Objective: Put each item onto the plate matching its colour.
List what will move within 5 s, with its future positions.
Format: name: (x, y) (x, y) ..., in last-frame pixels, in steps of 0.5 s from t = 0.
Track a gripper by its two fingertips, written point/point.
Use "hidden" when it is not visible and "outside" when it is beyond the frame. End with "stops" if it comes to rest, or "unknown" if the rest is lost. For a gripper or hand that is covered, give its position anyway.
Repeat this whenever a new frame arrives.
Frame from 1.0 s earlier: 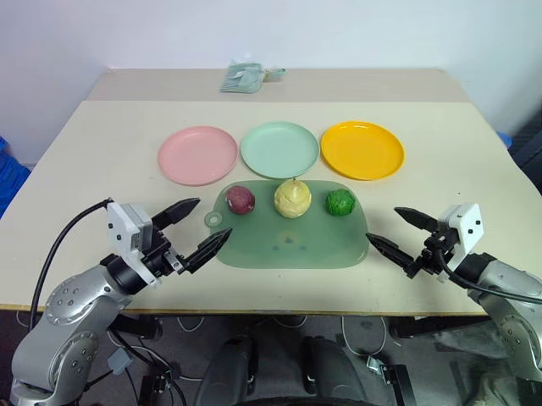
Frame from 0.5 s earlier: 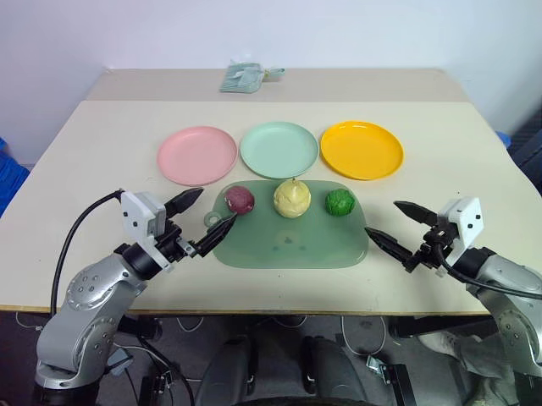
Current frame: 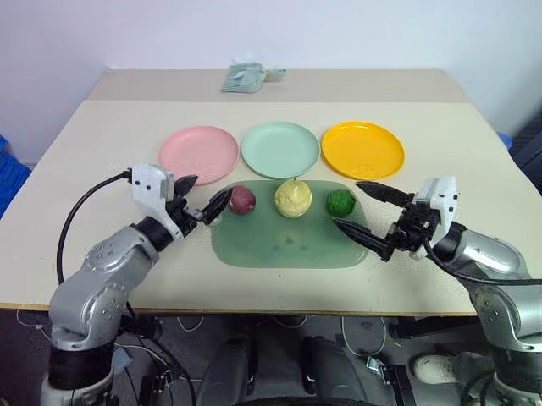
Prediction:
purple round fruit: (240, 200) (240, 198) (240, 196) (203, 169) (174, 151) (211, 135) (219, 144) stops
yellow pear: (293, 198) (293, 198) (293, 198) (293, 198) (293, 198) (293, 198) (289, 198) (292, 186) (315, 160) (341, 151) (362, 145)
left gripper: (198, 176)/(232, 189) (213, 181)/(243, 188) (225, 192)/(252, 198) (191, 169)/(217, 167) (161, 145)/(194, 138) (199, 157)/(229, 162) (212, 200)/(231, 234) (212, 207)/(230, 246) (215, 204)/(235, 243) (221, 199)/(242, 238) (226, 193)/(247, 232)
right gripper: (355, 184)/(331, 217) (345, 183)/(323, 221) (341, 185)/(320, 223) (338, 178)/(315, 216) (334, 171)/(310, 209) (313, 167)/(288, 200) (290, 176)/(269, 206) (301, 168)/(280, 192) (323, 152)/(300, 174) (342, 158)/(320, 181) (354, 170)/(333, 194)

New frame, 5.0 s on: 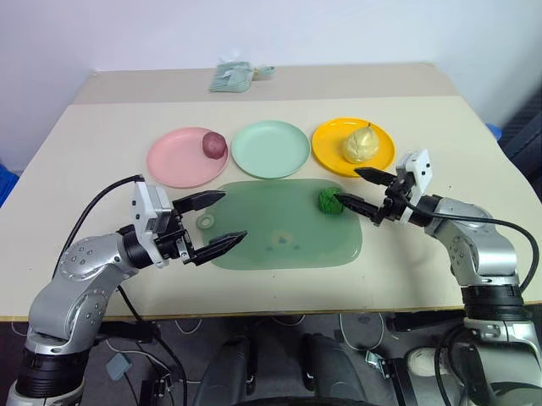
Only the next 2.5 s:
small green cabbage: (333, 200) (332, 200) (317, 185) (279, 148) (270, 148) (270, 148)
left gripper: (226, 193)/(247, 232) (225, 207)/(243, 248) (222, 205)/(242, 245) (218, 195)/(244, 230) (210, 187)/(242, 217) (199, 175)/(234, 196)
right gripper: (354, 170)/(333, 194) (344, 183)/(323, 203) (327, 176)/(306, 191) (290, 141)/(268, 155) (309, 123)/(282, 140) (369, 181)/(344, 206)

